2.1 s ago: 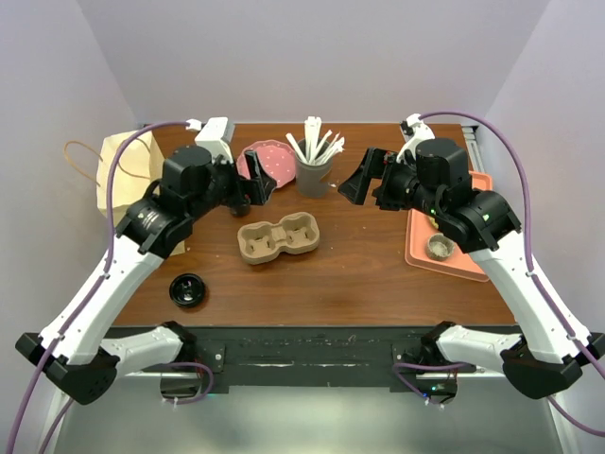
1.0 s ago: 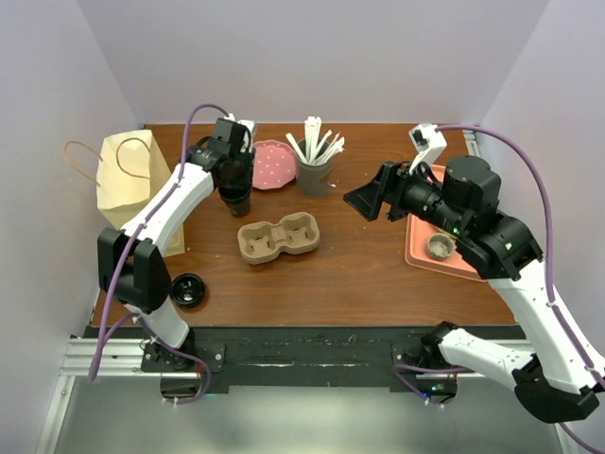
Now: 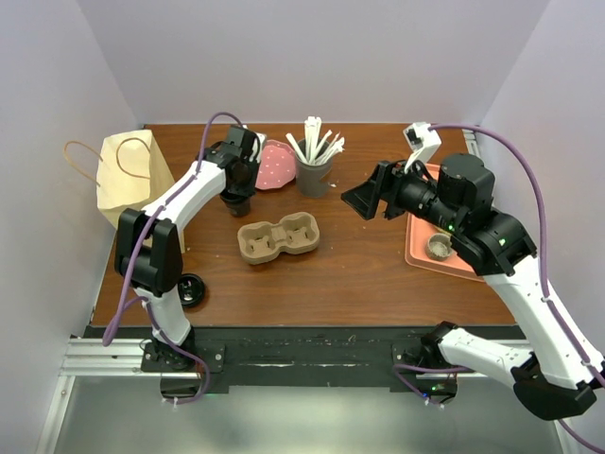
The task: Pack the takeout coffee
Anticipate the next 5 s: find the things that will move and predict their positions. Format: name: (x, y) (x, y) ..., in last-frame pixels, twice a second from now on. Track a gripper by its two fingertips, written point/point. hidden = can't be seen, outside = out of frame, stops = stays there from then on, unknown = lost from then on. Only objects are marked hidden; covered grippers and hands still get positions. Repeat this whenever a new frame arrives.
dark coffee cup: (236, 197) (236, 197) (235, 197) (234, 195) (233, 199) (233, 200) (233, 200) (233, 195) (239, 187) (269, 179) (283, 207)
robot's left gripper: (246, 193)/(249, 194) (247, 190)/(250, 191) (248, 190)/(248, 190) (245, 186)/(245, 186) (246, 191)/(246, 191) (247, 192)/(247, 192) (247, 191)/(247, 191) (242, 185)/(242, 185) (243, 163)/(243, 163) (277, 173)/(277, 173) (325, 245)/(325, 245)
robot's right gripper: (343, 194)/(366, 187) (342, 194)/(365, 187) (342, 194)/(365, 187) (342, 194)/(365, 187) (342, 194)/(365, 186) (342, 194)/(365, 186) (339, 193)/(362, 187) (339, 193)/(362, 187) (340, 193)/(362, 188) (351, 186)/(375, 186) (377, 186)/(402, 187)

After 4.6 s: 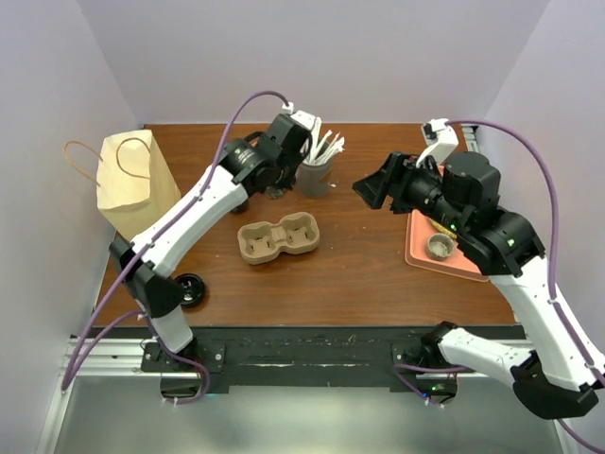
dark coffee cup: (273, 178) (285, 212) (296, 246) (305, 274) stops
black cup lid: (187, 289) hidden hidden hidden hidden (187, 289) (187, 289) (188, 289) (189, 285) (196, 273) (237, 253)
robot's left gripper: (282, 177)/(282, 177) (326, 252)/(326, 252) (320, 269)/(320, 269) (322, 274)/(323, 274) (318, 266)/(329, 272) (237, 224)/(265, 219) (190, 276)/(210, 267) (198, 285)/(210, 280) (202, 282)/(204, 281) (204, 269)/(204, 269) (243, 242)/(243, 242)
robot's right gripper: (356, 184)/(380, 184) (382, 187)/(407, 189) (405, 194)/(431, 197) (403, 194)/(429, 197) (402, 194)/(428, 197) (402, 205)/(428, 208) (400, 211)/(425, 213) (398, 209)/(425, 210) (397, 208)/(425, 209) (394, 207)/(422, 207) (358, 218)/(380, 207)

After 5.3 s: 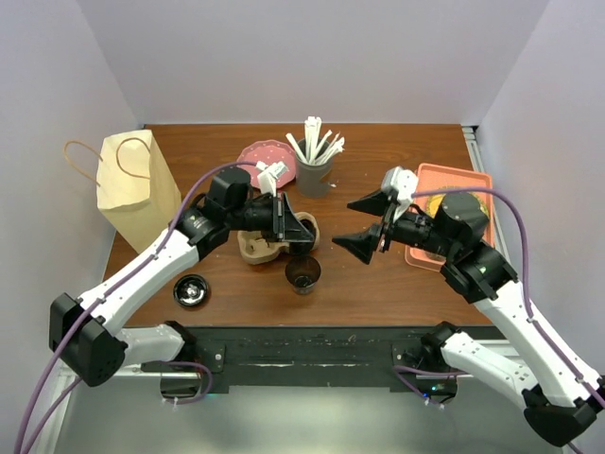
black cup lid: (302, 237) (314, 256) (314, 263) (312, 270) (310, 277) (305, 277) (291, 259) (293, 257) (300, 260) (302, 265) (302, 268)
robot's left gripper: (311, 237)/(311, 237) (315, 259)/(315, 259) (315, 269)/(315, 269) (315, 271)/(315, 271) (317, 271)/(317, 271) (308, 205)/(316, 203) (242, 189)/(272, 188) (246, 224)/(268, 226) (268, 245)/(281, 248) (276, 253)/(285, 255) (280, 258)/(289, 260)
robot's right gripper: (333, 237)/(347, 205) (341, 268)/(343, 231) (325, 273)/(320, 239) (320, 280)/(313, 257) (323, 274)/(320, 264) (321, 282)/(318, 272) (296, 263)/(300, 257) (298, 257)/(304, 256) (305, 259)/(311, 259) (305, 264)/(310, 265) (305, 266)/(310, 267)

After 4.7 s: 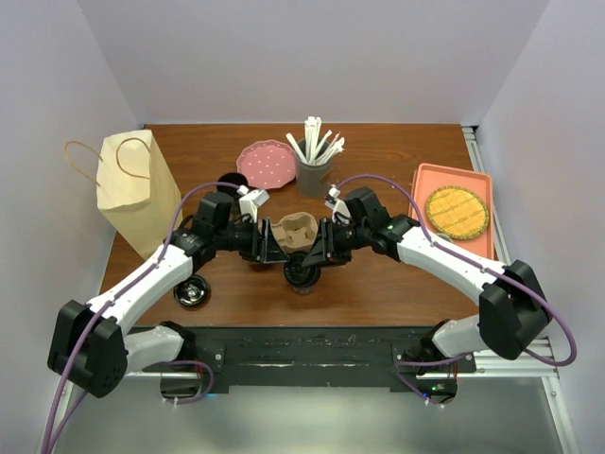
robot's right gripper: (305, 266)/(310, 267) (305, 266)/(310, 267) (305, 268)/(311, 269) (306, 267)/(311, 269) (307, 265)/(315, 267) (314, 265)/(325, 268) (317, 262)/(330, 265) (313, 265)/(328, 268) (313, 267)/(326, 268) stops

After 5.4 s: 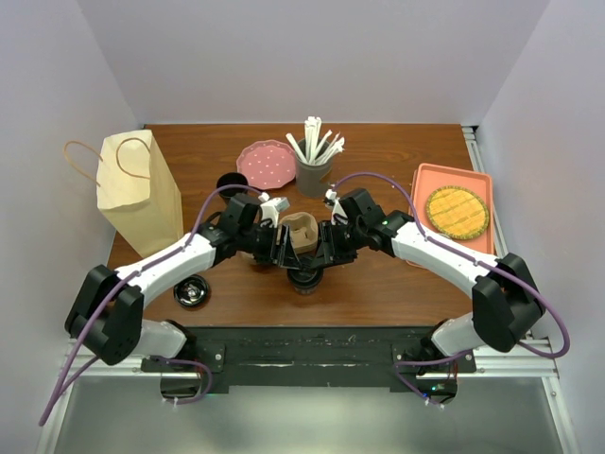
robot's right gripper: (313, 267)/(322, 266) (312, 268)/(323, 267) (317, 259)/(329, 259) (320, 280)/(329, 281) (321, 281)/(324, 282) (325, 276)/(329, 277) (326, 255)/(332, 256) (322, 260)/(327, 261) (322, 262)/(325, 262) (323, 251)/(330, 251) (324, 271)/(331, 272)

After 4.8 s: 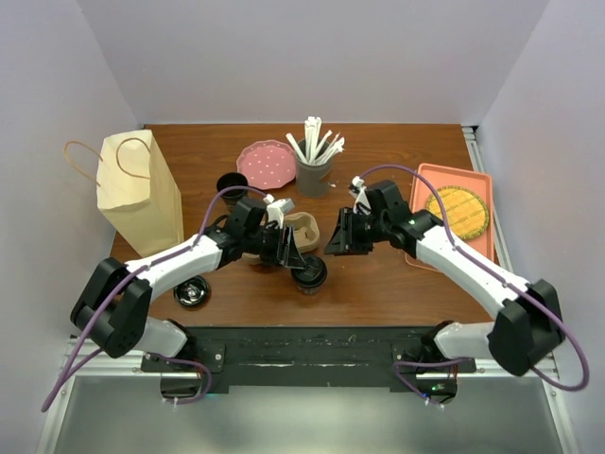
robot's right gripper: (325, 253)/(334, 254) (318, 279)/(325, 280) (318, 283)/(323, 285) (320, 286)/(322, 287) (329, 266)/(335, 268) (329, 268)/(335, 270) (327, 263)/(334, 265) (327, 268)/(331, 269) (329, 270)/(330, 271) (328, 269)/(330, 269) (330, 258)/(341, 260)

